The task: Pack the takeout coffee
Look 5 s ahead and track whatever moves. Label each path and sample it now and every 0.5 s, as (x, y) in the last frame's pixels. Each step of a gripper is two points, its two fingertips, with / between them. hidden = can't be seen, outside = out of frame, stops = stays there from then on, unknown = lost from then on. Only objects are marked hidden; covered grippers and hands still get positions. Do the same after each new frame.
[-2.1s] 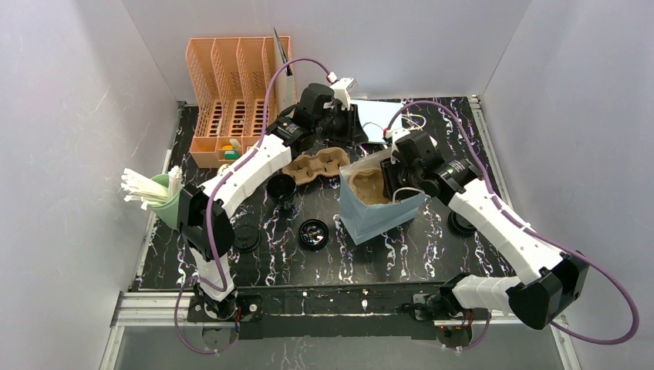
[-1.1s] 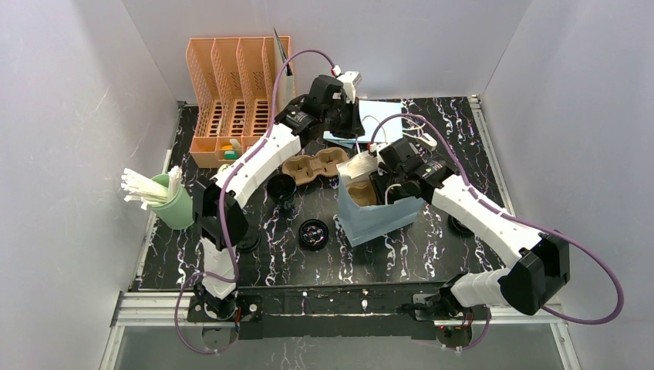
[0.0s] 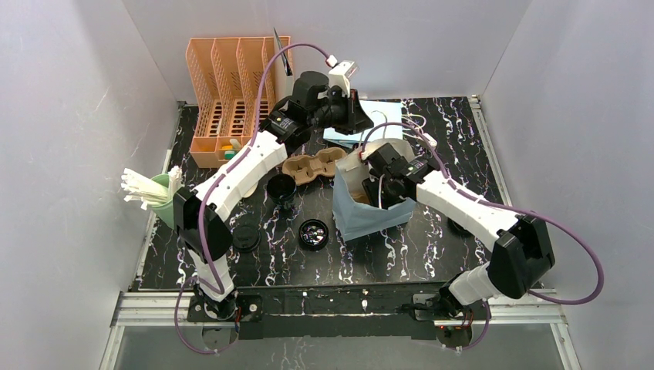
left gripper: (373, 124)/(367, 129) (373, 124)/(367, 129) (371, 126)/(365, 131) (369, 126)/(363, 131) (368, 125)/(362, 130) (367, 127)/(361, 132) (366, 133)/(360, 138) (365, 139)/(359, 144) (368, 139)/(353, 149) (372, 166)/(355, 178) (355, 171)/(346, 179)
right gripper: (366, 193)/(373, 205) (363, 194)/(370, 206) (360, 197)/(367, 208) (357, 199)/(365, 209) (356, 199)/(364, 210) (358, 198)/(369, 206) (364, 195)/(379, 197) (369, 191)/(389, 189) (403, 170)/(417, 173) (412, 168)/(424, 172) (415, 166)/(424, 172)

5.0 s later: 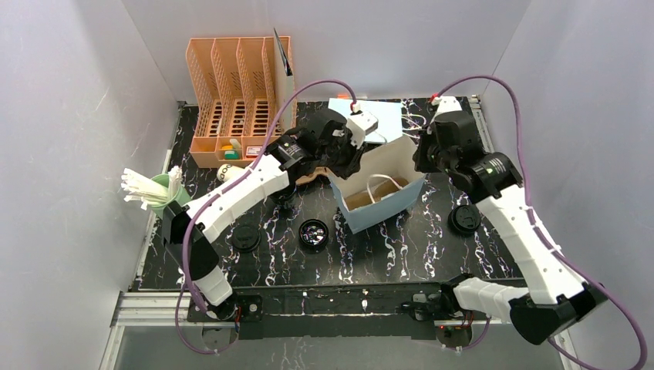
light blue paper bag: (378, 185) (367, 194) (362, 199) (376, 188) (377, 191) (378, 194) (379, 196) (380, 196) (382, 188) (396, 160) (397, 159)
brown cardboard cup carrier: (376, 195) hidden hidden hidden hidden hidden (378, 202) (378, 202) (379, 195) (394, 169) (396, 168)
left gripper: (354, 172)/(345, 179) (344, 194)/(336, 203) (339, 209)/(331, 220) (349, 196)/(341, 208) (347, 192)/(337, 208) (345, 188)/(334, 208) (339, 185)/(328, 209) (316, 186)/(312, 210) (307, 190)/(304, 213) (297, 193)/(293, 215) (276, 185)/(272, 206)
right gripper: (415, 166)/(424, 172) (406, 175)/(414, 182) (402, 177)/(410, 187) (414, 156)/(421, 168) (409, 151)/(418, 160) (404, 146)/(415, 153) (400, 146)/(412, 150) (402, 168)/(413, 171) (407, 158)/(418, 162) (416, 130)/(426, 135) (401, 108)/(413, 118)

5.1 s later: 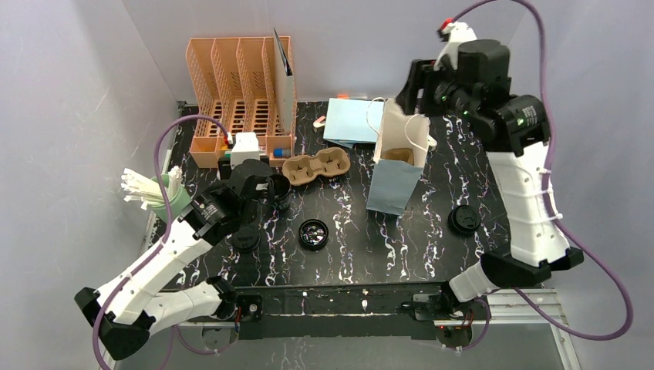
white paper cup: hidden hidden (237, 180) (237, 180) hidden (241, 120) (241, 143) (236, 162) (229, 175) (225, 188) (272, 210)
black plastic cup lid: (314, 234) (314, 234) (314, 234) (314, 234) (314, 234) (314, 234) (314, 234) (315, 232) (317, 229) (319, 224) (333, 212)
left gripper: (272, 183)/(268, 204) (265, 183)/(258, 200) (258, 182)/(247, 195) (256, 179)/(245, 190) (253, 166)/(242, 175) (240, 142)/(231, 150) (232, 153)/(224, 162) (226, 172)/(218, 182) (220, 188)/(212, 198) (217, 203)/(210, 213) (260, 216)/(253, 223)
right gripper: (398, 103)/(410, 114) (349, 133)/(364, 149) (302, 165)/(319, 183) (296, 171)/(313, 189) (298, 173)/(317, 191) (310, 199)/(326, 213) (312, 229)/(328, 245) (309, 236)/(325, 252) (307, 234)/(321, 247) (306, 231)/(318, 242) (322, 211)/(334, 230)

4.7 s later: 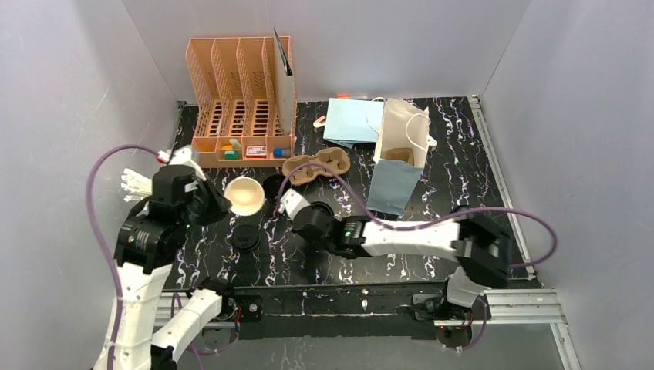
white paper cup: (244, 195) (286, 218) (322, 232) (329, 231) (341, 227) (347, 226) stops
black plastic cup lid: (319, 216) (340, 210) (343, 213) (348, 213) (347, 213) (343, 210) (307, 190) (302, 185) stops
left gripper: (233, 203)/(226, 213) (274, 222)/(267, 228) (311, 233)/(304, 238) (317, 228)/(310, 233) (318, 215)/(310, 224) (314, 210)/(302, 223) (280, 202)/(300, 219) (291, 180)/(311, 206) stops
right gripper: (306, 222)/(318, 233) (331, 206)/(342, 228) (334, 210)/(346, 234) (338, 210)/(352, 233) (338, 209)/(352, 232) (333, 208)/(348, 230) (304, 182)/(307, 189) (299, 175)/(302, 181) stops

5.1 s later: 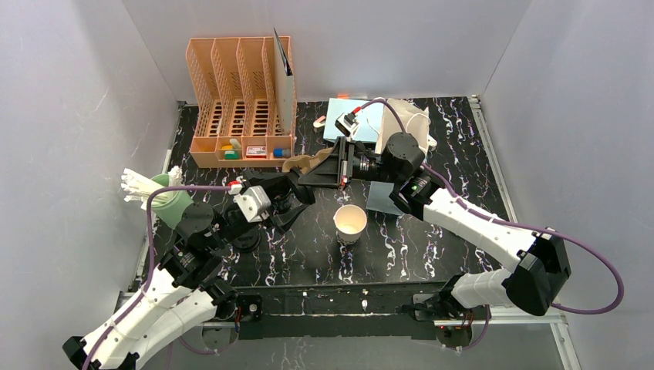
black plastic cup lid: (300, 187) (301, 187) (302, 186) (316, 189) (330, 191) (341, 204) (349, 219) stops
left gripper: (292, 178)/(309, 203) (294, 179)/(309, 202) (295, 180)/(310, 201) (314, 180)/(319, 204) (334, 181)/(330, 207) (350, 199)/(335, 210) (362, 220)/(336, 214) stops
right gripper: (298, 179)/(301, 185) (300, 178)/(303, 185) (302, 177)/(305, 184) (327, 192)/(334, 200) (355, 208)/(366, 218) (372, 211)/(384, 224) (383, 210)/(396, 225) (384, 216)/(397, 230) (380, 222)/(393, 237) (371, 231)/(386, 244) (369, 226)/(384, 239)

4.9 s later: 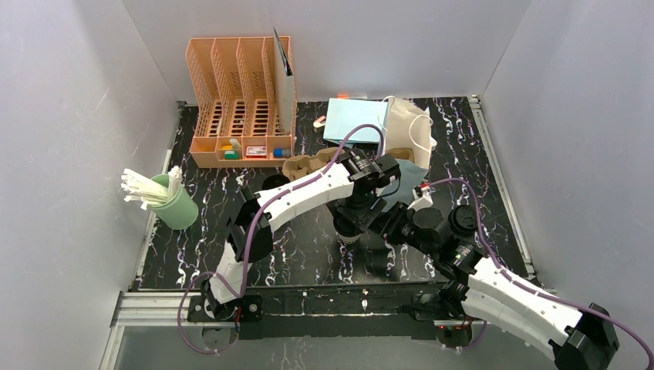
white paper cup: (348, 224) (347, 224) (343, 224) (339, 224) (339, 225) (338, 225) (335, 228) (330, 231) (333, 232) (345, 218) (352, 211)
black plastic cup lid: (348, 222) (347, 221) (343, 221) (339, 221) (339, 222) (338, 222) (336, 225) (333, 225) (336, 224) (345, 229) (350, 232)
left gripper: (362, 224)/(335, 216) (361, 223)/(334, 215) (357, 224)/(330, 215) (353, 226)/(326, 216) (352, 226)/(326, 216) (352, 227)/(325, 216) (349, 229)/(322, 219) (346, 228)/(319, 219) (343, 222)/(316, 229) (324, 211)/(311, 232) (314, 205)/(308, 233)
right gripper: (369, 227)/(384, 239) (370, 223)/(384, 235) (365, 221)/(379, 232) (360, 219)/(374, 229) (358, 220)/(373, 230) (357, 221)/(372, 231) (353, 230)/(369, 238) (353, 237)/(370, 245) (351, 239)/(368, 246) (345, 225)/(363, 233) (342, 217)/(360, 226)

